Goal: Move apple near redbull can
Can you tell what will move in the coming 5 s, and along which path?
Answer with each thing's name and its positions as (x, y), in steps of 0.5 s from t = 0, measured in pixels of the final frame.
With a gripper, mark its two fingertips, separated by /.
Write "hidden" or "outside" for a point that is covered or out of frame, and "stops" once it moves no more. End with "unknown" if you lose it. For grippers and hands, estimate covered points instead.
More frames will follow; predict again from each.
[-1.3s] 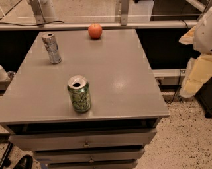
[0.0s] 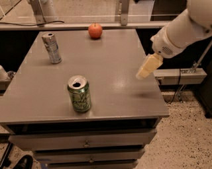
robot gripper: (139, 77)/(152, 39) (119, 57)/(136, 30) (110, 50)/(129, 26) (105, 48)/(124, 26) (95, 44)/(113, 26) (87, 41)/(105, 26) (87, 40)/(103, 26) (89, 39)/(101, 27) (92, 35)/(98, 29) (93, 35)/(99, 29) (89, 41)/(95, 33)

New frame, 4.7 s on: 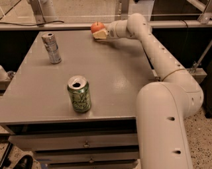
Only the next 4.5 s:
red apple: (98, 30) (90, 37) (83, 44) (76, 49) (70, 53) (69, 54) stops
robot gripper: (94, 35)/(99, 29) (87, 43)/(92, 34) (81, 51)/(86, 40) (74, 57)/(79, 45) (68, 62)/(74, 50) (66, 63)/(72, 50) (65, 63)/(71, 51) (64, 65)/(75, 48) (66, 69)/(81, 45) (82, 58)/(100, 32)

